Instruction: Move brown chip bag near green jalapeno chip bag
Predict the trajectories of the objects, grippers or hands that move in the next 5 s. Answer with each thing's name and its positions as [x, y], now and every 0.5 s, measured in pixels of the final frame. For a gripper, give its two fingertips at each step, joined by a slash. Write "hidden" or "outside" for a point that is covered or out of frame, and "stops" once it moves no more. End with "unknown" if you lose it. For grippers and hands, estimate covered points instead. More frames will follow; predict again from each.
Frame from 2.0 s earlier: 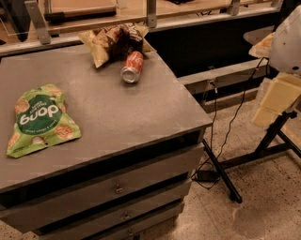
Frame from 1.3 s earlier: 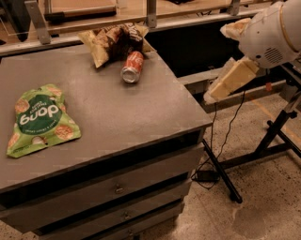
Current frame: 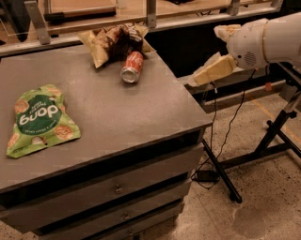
robot gripper: [190, 83]/[215, 30] [176, 69]/[210, 23] [166, 58]/[202, 19] [158, 50]/[192, 16] [150, 41]/[183, 13] [144, 39]/[176, 13] [138, 39]/[170, 14] [133, 40]/[162, 15] [127, 41]/[153, 17] [128, 40]/[146, 22] [129, 38]/[138, 26]

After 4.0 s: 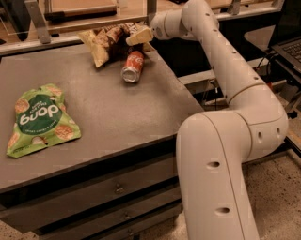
brown chip bag: [116, 43] [117, 43] [117, 42] [117, 41] [115, 37] [104, 28] [92, 25] [83, 26] [76, 30] [71, 34] [65, 39]
robot gripper: [127, 41]/[153, 17] [128, 40]/[146, 22] [129, 38]/[138, 26] [129, 37]/[133, 28] [128, 30]/[131, 23] [119, 21]/[122, 13] [110, 17]/[112, 9] [101, 16]/[103, 9] [95, 19]/[96, 12] [89, 24]/[91, 17] [84, 28]/[86, 21]

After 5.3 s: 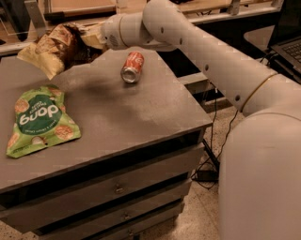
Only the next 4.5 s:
brown chip bag: [62, 49] [57, 56] [55, 60] [49, 62] [44, 64] [48, 66] [53, 68] stops
robot gripper: [81, 37]/[83, 30] [77, 43]/[79, 36] [74, 47]/[76, 40] [68, 49]/[70, 41] [63, 51]/[65, 44] [58, 60]/[75, 39] [53, 70]/[85, 35] [75, 60]/[107, 23] [94, 53]/[128, 16] [106, 49]/[142, 11]

